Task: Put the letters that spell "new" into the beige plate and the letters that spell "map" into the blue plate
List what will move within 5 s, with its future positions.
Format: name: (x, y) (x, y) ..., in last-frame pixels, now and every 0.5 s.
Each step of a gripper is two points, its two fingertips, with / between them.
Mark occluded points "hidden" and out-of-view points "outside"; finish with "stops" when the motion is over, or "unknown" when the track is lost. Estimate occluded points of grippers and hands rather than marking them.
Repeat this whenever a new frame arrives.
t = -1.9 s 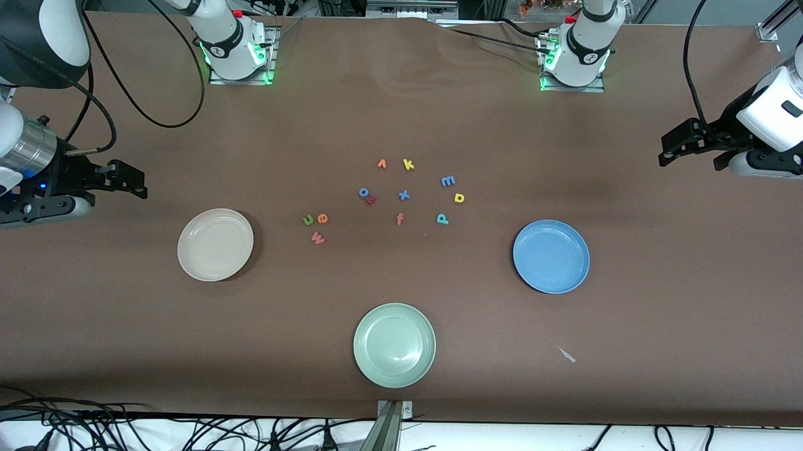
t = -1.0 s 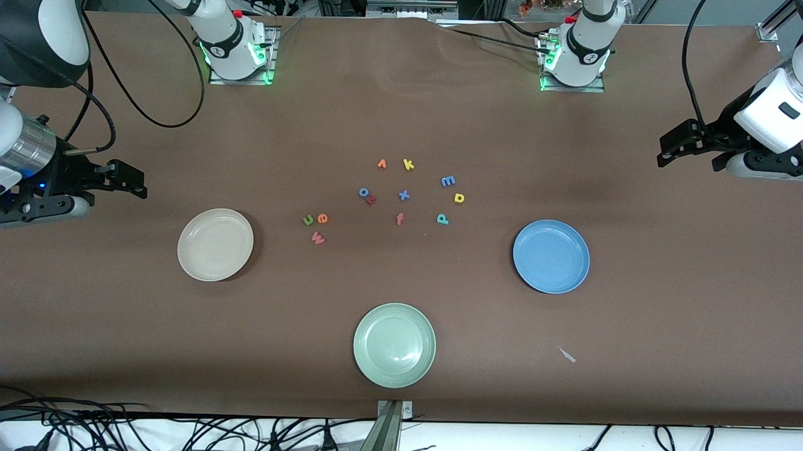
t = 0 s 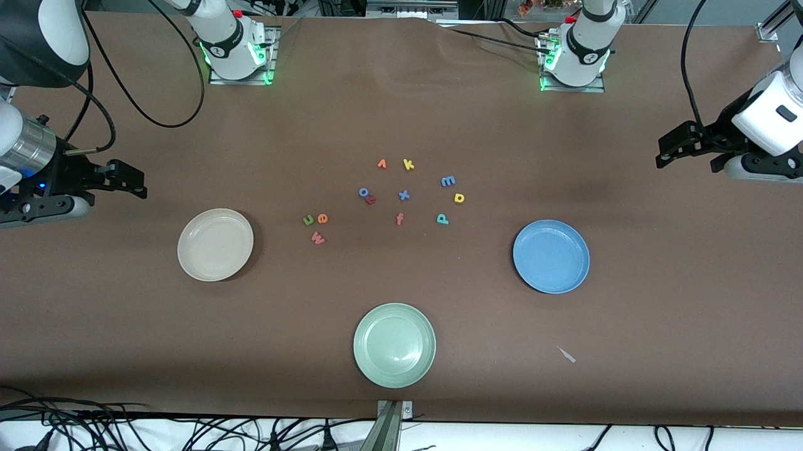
robot's right gripper: (96, 201)/(143, 194) (96, 201)/(143, 194) (95, 201)/(143, 194) (95, 201)/(143, 194) (95, 201)/(143, 194) (95, 201)/(143, 194) (95, 201)/(143, 194) (94, 201)/(142, 195) (92, 204)/(140, 197) (93, 206)/(140, 202) (120, 213)/(165, 208)

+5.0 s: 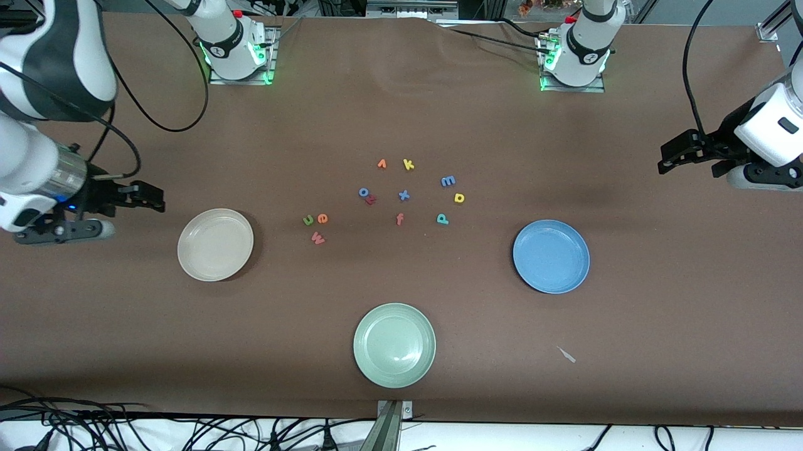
robot's left gripper: (661, 169)/(711, 172) (661, 169)/(711, 172) (608, 186)/(653, 193) (559, 199)/(601, 209) (510, 210)/(545, 220) (464, 191)/(496, 201) (445, 181)/(476, 190) (446, 187)/(471, 193) (446, 191)/(466, 195) (448, 192)/(464, 195) (457, 203)/(466, 205)
robot's right gripper: (116, 212)/(161, 208) (187, 226)/(229, 224) (227, 230)/(267, 230) (258, 232)/(293, 235) (271, 219)/(303, 225) (285, 216)/(315, 223) (285, 214)/(314, 221) (288, 216)/(316, 222) (288, 216)/(316, 223) (283, 219)/(312, 224) (282, 221)/(309, 226)

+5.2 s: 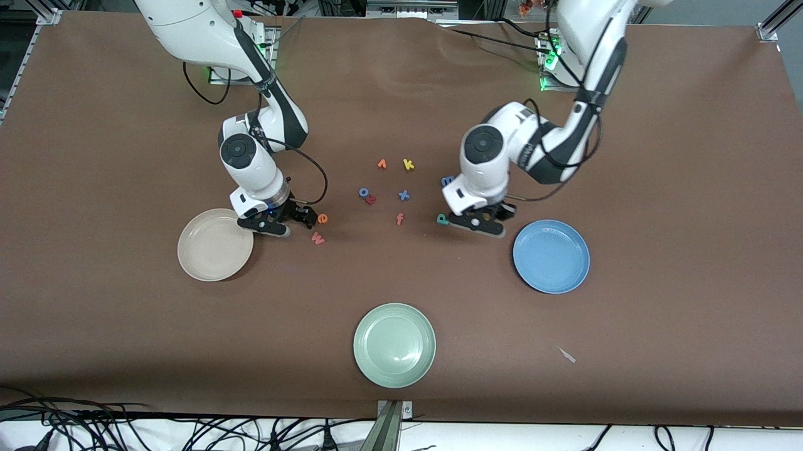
robot's left gripper: (481, 216)/(490, 218) (538, 241)/(548, 245) (496, 237)/(527, 250) (437, 210)/(470, 219) (429, 210)/(457, 220) (433, 213)/(452, 220) (439, 216)/(444, 218) (435, 219)/(447, 223) (420, 216)/(442, 216) (420, 224)/(437, 222) (425, 225)/(435, 224)
robot's right gripper: (282, 221)/(309, 226) (285, 220)/(313, 226) (288, 218)/(315, 224) (289, 218)/(314, 224) (290, 219)/(313, 224) (291, 222)/(313, 227) (294, 221)/(317, 226) (298, 220)/(320, 225) stops

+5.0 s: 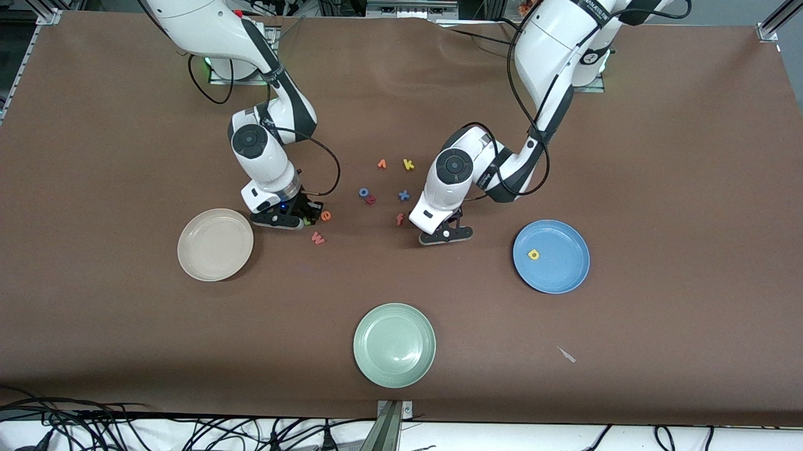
green letter n: (306, 222) (280, 223) hidden (206, 228) stops
robot's left gripper: (425, 225)/(435, 224) (440, 238)/(449, 238) (488, 223)/(499, 223) (534, 235)/(545, 237) (538, 239)/(555, 244) (481, 209)/(515, 220) (450, 166)/(474, 187) (441, 166)/(456, 190) (443, 170)/(454, 193) (449, 183)/(452, 192) (450, 189)/(452, 197)
robot's right gripper: (303, 221)/(313, 222) (272, 222)/(283, 223) (214, 223)/(226, 222) (201, 229)/(223, 228) (228, 239)/(254, 239) (296, 240)/(320, 244) (300, 240)/(323, 246) (306, 242)/(328, 248) (309, 238)/(330, 246) stops

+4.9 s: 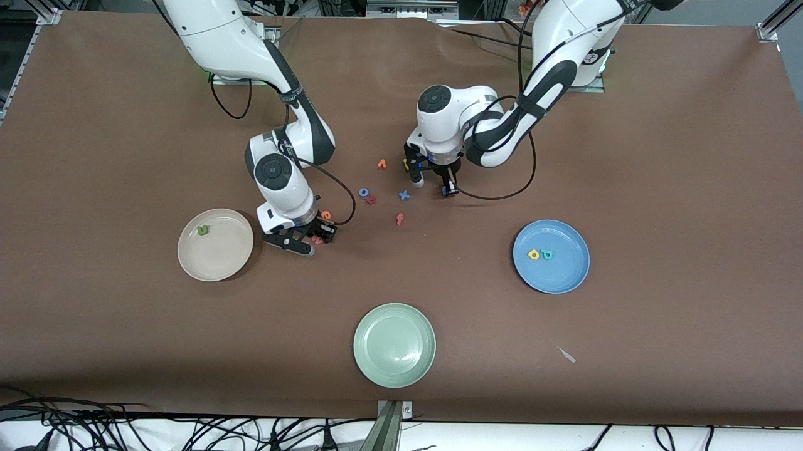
red letter w: (317, 238) (317, 238) (317, 238) hidden (222, 238) stops
blue letter m: (447, 185) (472, 212) hidden hidden (551, 243) stops
robot's left gripper: (450, 186)/(452, 194) (477, 214)/(480, 223) (555, 244)/(561, 253) (548, 232)/(571, 258) (561, 222)/(600, 247) (631, 229)/(681, 245) (623, 186)/(673, 198) (624, 170)/(674, 181) (621, 177)/(669, 188) (626, 178)/(675, 188) (640, 179)/(690, 189)
robot's right gripper: (310, 235)/(327, 241) (309, 238)/(326, 243) (311, 239)/(323, 243) (267, 244)/(280, 247) (208, 238)/(225, 238) (240, 230)/(263, 235) (295, 212)/(317, 220) (310, 209)/(331, 217) (312, 211)/(332, 218) (316, 212)/(331, 218) (320, 214)/(329, 217)

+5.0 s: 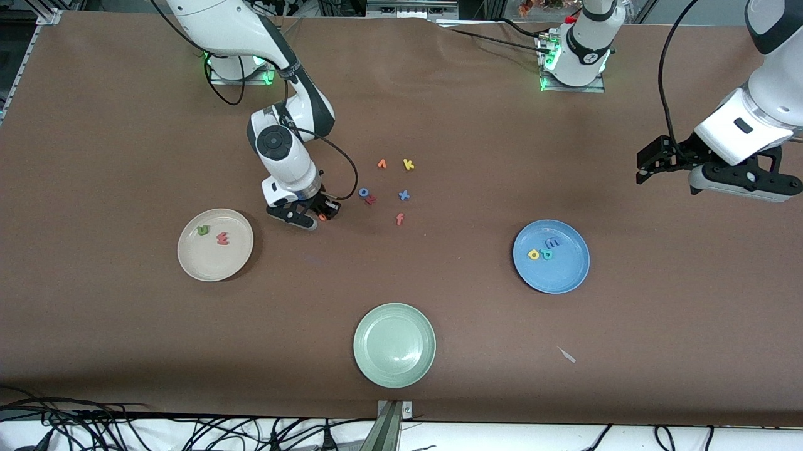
orange letter e: (325, 215) (275, 225) (227, 234) (232, 236) stops
robot's right gripper: (321, 214)/(329, 217) (275, 223)/(284, 224) (223, 231)/(233, 232) (213, 229)/(240, 232) (177, 220)/(216, 223) (120, 192)/(163, 194) (105, 182)/(150, 184) (96, 183)/(142, 186) (78, 183)/(124, 186) stops

